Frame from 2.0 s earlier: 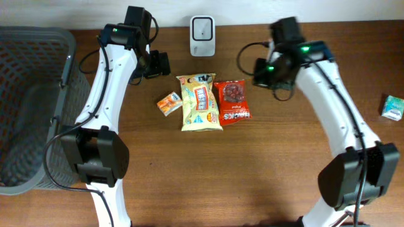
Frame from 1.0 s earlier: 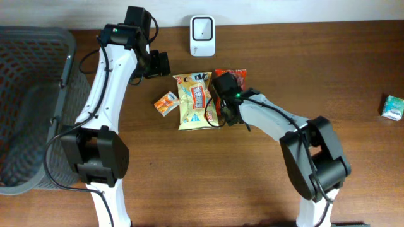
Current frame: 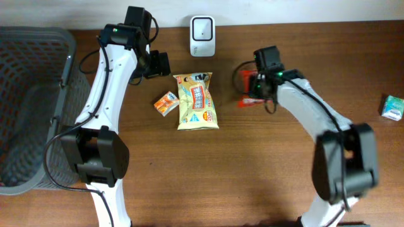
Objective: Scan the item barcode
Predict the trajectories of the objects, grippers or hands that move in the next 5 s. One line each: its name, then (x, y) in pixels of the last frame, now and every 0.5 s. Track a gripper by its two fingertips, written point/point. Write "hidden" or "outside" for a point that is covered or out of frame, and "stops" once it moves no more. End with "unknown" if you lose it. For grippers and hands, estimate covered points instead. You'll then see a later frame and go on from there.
red Hacks candy bag: (254, 89) (284, 105) (250, 110) (245, 106) (247, 98) (247, 102) (247, 106) (247, 110) (247, 114) (250, 113) (256, 106)
robot's right gripper: (256, 90)/(256, 91) (284, 107)/(290, 105) (229, 112)/(248, 102) (241, 119)/(250, 115) (243, 95)/(243, 95) (300, 117)/(302, 118) (288, 121)/(293, 124) (250, 100)/(251, 100) (251, 106)/(253, 106) (277, 104)/(295, 107) (235, 127)/(260, 115)

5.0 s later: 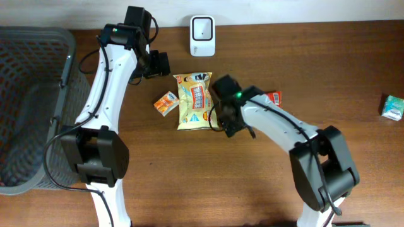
red Hacks candy bag: (256, 106) (259, 103) (262, 101) (270, 102) (262, 92) (211, 31) (275, 39) (355, 70) (377, 109) stops
yellow snack bag: (197, 101) (197, 101) (197, 101) (197, 101) (197, 101) (197, 101) (197, 101) (197, 101) (199, 99) (210, 87) (208, 49)
robot's right gripper: (235, 127)/(260, 115) (249, 103)/(268, 96) (256, 74)/(256, 74) (293, 96)/(309, 101) (262, 100)/(273, 111) (219, 26)/(220, 27) (203, 25)/(205, 26) (378, 78)/(379, 78) (257, 73)/(278, 79) (203, 101)/(203, 101) (215, 43)/(215, 43)

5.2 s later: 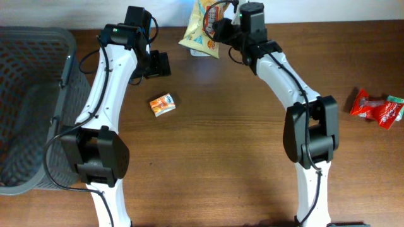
yellow snack bag: (205, 27) (302, 64) (366, 85) (367, 77) stops
small orange tissue pack: (162, 105) (162, 105) (162, 105) (162, 105) (176, 106) (198, 108) (203, 107) (203, 107) (206, 88) (210, 65) (214, 41)
robot's left gripper: (135, 79)/(165, 73) (135, 79)/(165, 73) (135, 79)/(165, 73) (135, 79)/(165, 73) (144, 95)/(174, 92) (172, 111)/(182, 112) (159, 80)/(188, 80) (148, 76)/(177, 73) stops
robot's right gripper: (215, 27)/(215, 27) (276, 28)/(276, 28) (360, 69)/(376, 88) (257, 75)/(280, 78) (260, 75)/(284, 78) (260, 75)/(284, 78) (260, 75)/(284, 78) (216, 97)/(238, 97) (204, 102)/(216, 108) (220, 101)/(220, 101) (228, 65)/(228, 65)

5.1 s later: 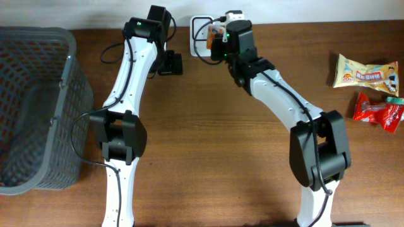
small orange tissue pack: (215, 37) hidden hidden (214, 3) hidden hidden (383, 97) stops
robot's right gripper: (221, 38)/(221, 38) (239, 44)/(239, 44) (237, 23)/(237, 23) (217, 18)/(217, 18) (215, 23)/(216, 23) (318, 26)/(318, 26) (373, 80)/(400, 94) (306, 147)/(340, 155) (282, 149)/(314, 146) (282, 138)/(314, 136) (282, 138)/(314, 136)

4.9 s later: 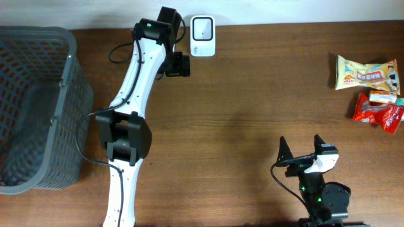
robot's left gripper: (155, 76)/(184, 75) (147, 83)/(179, 81) (116, 138)/(151, 143) (99, 145)/(133, 142) stops

